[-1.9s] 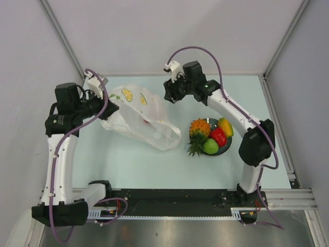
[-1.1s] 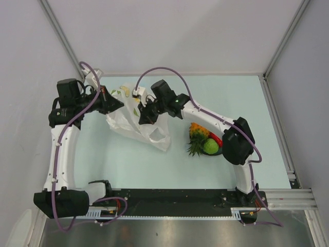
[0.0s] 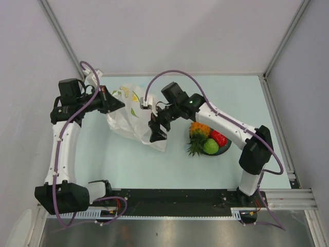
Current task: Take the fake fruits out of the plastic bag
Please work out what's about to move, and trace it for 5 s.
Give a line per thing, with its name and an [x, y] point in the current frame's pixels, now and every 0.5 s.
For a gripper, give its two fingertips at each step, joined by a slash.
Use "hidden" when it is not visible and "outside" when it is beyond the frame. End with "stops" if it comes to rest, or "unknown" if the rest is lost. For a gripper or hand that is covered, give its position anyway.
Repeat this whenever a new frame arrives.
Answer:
white plastic bag: [138, 117] [138, 117] [136, 109] [141, 115] [144, 120] [142, 119] [136, 116] [131, 112] [133, 115] [137, 118] [138, 119]
small red pear-shaped fruit: hidden hidden hidden [143, 114] [145, 117] [144, 116] [139, 114] [133, 112] [136, 111] [141, 113] [143, 115]
robot's left gripper: [124, 104]/[124, 104] [124, 105]/[124, 105] [116, 87]/[116, 87] [129, 110]/[129, 110] [133, 114]/[133, 114] [134, 109]/[134, 109] [135, 113]/[135, 113] [135, 122]/[135, 122] [135, 125]/[135, 125] [128, 132]/[128, 132] [130, 129]/[130, 129]
robot's right gripper: [150, 141]/[150, 128] [145, 145]/[145, 142] [156, 89]/[156, 89] [176, 106]/[176, 105] [162, 102]/[168, 95] [147, 126]/[147, 126] [135, 122]/[140, 112] [139, 114]/[146, 102] [133, 113]/[137, 106] [153, 115]/[153, 114] [145, 122]/[146, 121]

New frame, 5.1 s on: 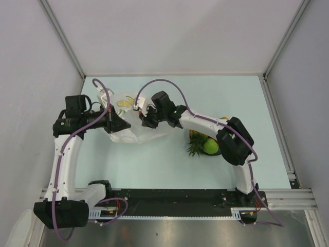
white plastic bag: [137, 118] [131, 118] [122, 122] [125, 122] [138, 133] [138, 135] [136, 137] [134, 138] [135, 136] [138, 130] [143, 125]
small red pear-shaped fruit: [142, 114] hidden [128, 118] [128, 122] [143, 134] [143, 134] [144, 134] [144, 135] hidden hidden hidden
robot's left gripper: [130, 125]/[130, 125] [131, 120]/[131, 120] [132, 125]/[132, 125] [127, 132]/[127, 132] [121, 140]/[121, 140] [126, 142]/[126, 142] [129, 139]/[129, 139] [132, 139]/[132, 139] stops
robot's right gripper: [143, 125]/[143, 123] [138, 118]/[138, 111] [130, 118]/[129, 105] [143, 120]/[143, 120] [149, 134]/[151, 129] [143, 140]/[144, 130] [149, 151]/[148, 144] [145, 155]/[144, 148] [141, 138]/[142, 130] [142, 130]/[144, 122] [148, 120]/[148, 120]

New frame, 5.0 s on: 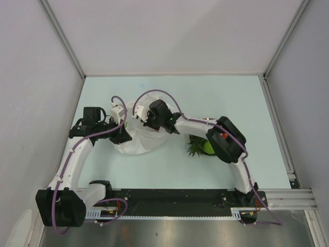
white plastic bag: [143, 125] [147, 129] [139, 129] [141, 127] [143, 126] [145, 126] [146, 126] [145, 125] [145, 125] [146, 124] [149, 123]
small red pear-shaped fruit: hidden [156, 126] hidden hidden hidden hidden [155, 125] [155, 125] [155, 125] [152, 124] [150, 115]
robot's right gripper: [148, 122]/[148, 122] [145, 124]/[145, 123] [145, 147]/[145, 144] [146, 123]/[150, 115] [151, 125]/[155, 114] [161, 127]/[164, 120] [155, 121]/[157, 115] [147, 122]/[149, 119] [148, 124]/[154, 116] [152, 129]/[158, 122] [153, 120]/[155, 117]

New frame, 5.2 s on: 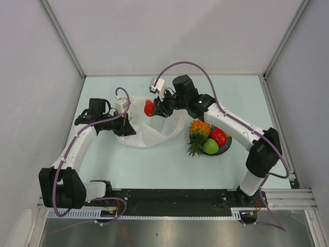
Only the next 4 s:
white plastic bag: [152, 122] [151, 121] [153, 119] [153, 119] [153, 119] [153, 119] [153, 119] [152, 119] [144, 113]
small red pear-shaped fruit: [150, 108] [186, 111] [211, 113] [213, 116] [211, 118] [210, 122] stops
robot's left gripper: [136, 133]/[136, 133] [137, 130]/[137, 130] [137, 131]/[137, 131] [137, 131]/[137, 131] [136, 131]/[136, 131] [136, 131]/[136, 131] [136, 131]/[136, 131] [138, 130]/[138, 130] [130, 104]/[141, 112]
robot's right gripper: [153, 112]/[155, 108] [199, 115]/[202, 110] [216, 116]/[218, 112] [217, 117]/[219, 113] [213, 119]/[215, 115] [214, 121]/[215, 117] [213, 124]/[215, 117] [214, 120]/[219, 110] [233, 84]/[253, 83]

